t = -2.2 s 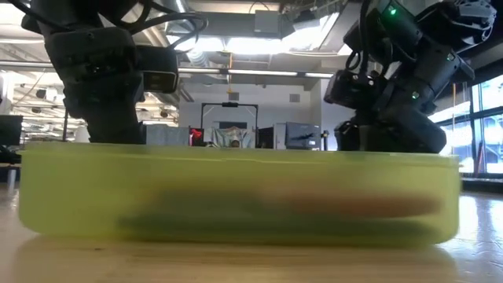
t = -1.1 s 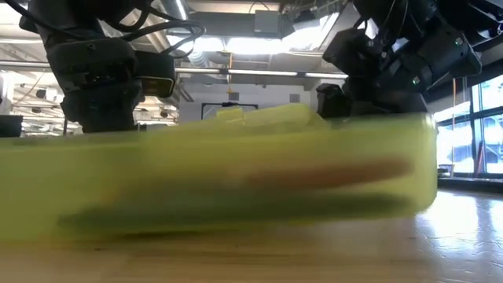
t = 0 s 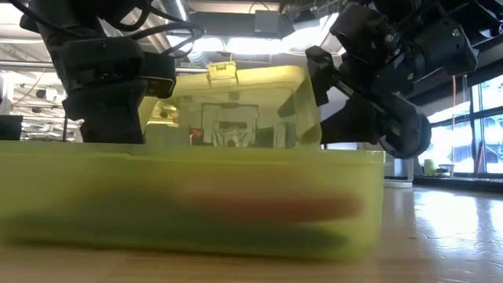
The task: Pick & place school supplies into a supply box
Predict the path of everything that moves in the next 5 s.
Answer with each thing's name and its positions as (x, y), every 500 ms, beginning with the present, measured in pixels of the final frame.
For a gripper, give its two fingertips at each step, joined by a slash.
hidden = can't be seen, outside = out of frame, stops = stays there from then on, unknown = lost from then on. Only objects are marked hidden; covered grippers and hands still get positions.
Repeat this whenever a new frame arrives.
translucent yellow-green supply box: (195, 177) (196, 173) (189, 173) (178, 173) (167, 173) (170, 164) (178, 157) (185, 161) (189, 169) (189, 175) (177, 173)
robot's left gripper: (138, 181)/(144, 168) (157, 158)/(160, 138) (154, 159)/(159, 139) (146, 167)/(157, 144) (141, 171)/(151, 153) (148, 169)/(158, 160) (166, 159)/(169, 160) (171, 160)/(172, 153) (186, 146)/(161, 128) (192, 145)/(159, 126) (171, 149)/(115, 128)

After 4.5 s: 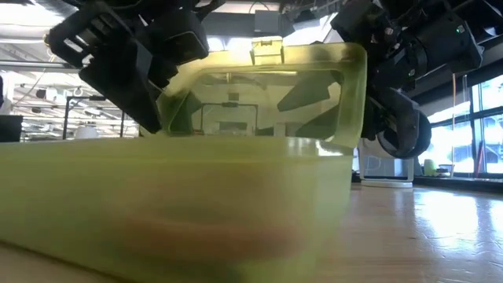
translucent yellow-green supply box: (189, 175) (177, 173) (165, 171) (153, 169) (200, 161) (234, 156) (224, 167) (222, 167) (220, 166) (218, 165) (213, 163)
robot's left gripper: (192, 145)/(159, 126) (171, 149)/(115, 128) (175, 156)/(136, 136) (180, 160)/(152, 140) (208, 151)/(191, 135) (224, 144)/(220, 128) (220, 167)/(218, 155) (225, 170)/(223, 157) (225, 170)/(222, 158) (210, 164)/(203, 155) (213, 156)/(201, 141)
robot's right gripper: (292, 137)/(277, 112) (291, 136)/(277, 112) (290, 136)/(278, 113) (326, 105)/(329, 121) (353, 67)/(356, 110) (346, 116)/(355, 146) (345, 106)/(350, 140) (336, 101)/(341, 131) (338, 112)/(339, 120) (340, 116)/(341, 122) (343, 123)/(343, 125)

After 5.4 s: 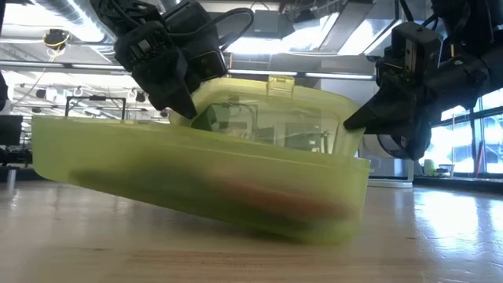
translucent yellow-green supply box: (212, 161) (226, 175) (235, 168) (249, 156) (267, 141) (293, 138) (296, 138) (290, 138) (281, 138) (282, 143) (285, 149)
robot's left gripper: (213, 143)/(195, 115) (185, 151)/(169, 114) (173, 132)/(157, 82) (172, 122)/(162, 78) (196, 127)/(191, 106) (226, 104)/(225, 83) (241, 96)/(240, 64) (250, 89)/(248, 47) (252, 86)/(250, 43) (255, 86)/(253, 41) (282, 72)/(279, 1)
robot's right gripper: (345, 126)/(345, 128) (345, 125)/(345, 128) (346, 126)/(346, 128) (345, 120)/(345, 122) (334, 78)/(334, 80) (322, 82)/(322, 82) (321, 82)/(321, 83) (322, 81)/(322, 82) (328, 76)/(323, 82) (389, 106)/(370, 118) (430, 132)/(408, 142)

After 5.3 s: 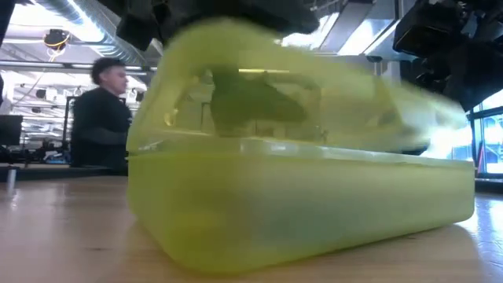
translucent yellow-green supply box: (287, 153) (281, 180) (254, 178) (240, 173) (240, 173) (250, 174) (262, 175) (274, 176) stops
robot's left gripper: (301, 107)/(306, 26) (275, 159)/(276, 95) (255, 165)/(225, 120) (203, 88)/(198, 19) (72, 144)/(81, 107) (97, 201)/(98, 204) (146, 190)/(142, 200) (161, 187)/(153, 197) (146, 182)/(135, 191) (163, 104)/(162, 103) (195, 40)/(186, 14)
robot's right gripper: (439, 123)/(416, 134) (426, 120)/(407, 131) (402, 107)/(387, 119) (405, 108)/(386, 118) (381, 147)/(361, 150) (353, 170)/(336, 170) (376, 182)/(355, 185) (407, 180)/(379, 186) (406, 185)/(380, 189) (433, 125)/(405, 137) outside/(411, 23)

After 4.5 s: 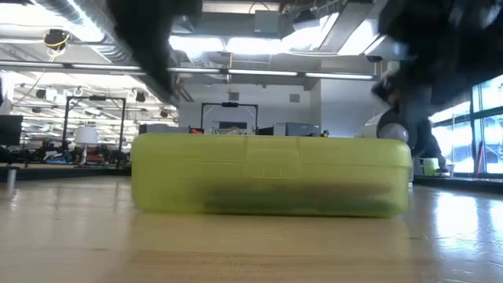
robot's left gripper: (163, 104)/(162, 103) (195, 40)/(186, 14) (161, 61)/(153, 36) (144, 81)/(141, 58) (143, 105)/(145, 86) stops
robot's right gripper: (433, 125)/(405, 137) outside/(411, 23) (423, 14)/(403, 37) (417, 32)/(401, 50) (416, 50)/(401, 68) (393, 73)/(386, 82) (388, 78)/(383, 86) stops

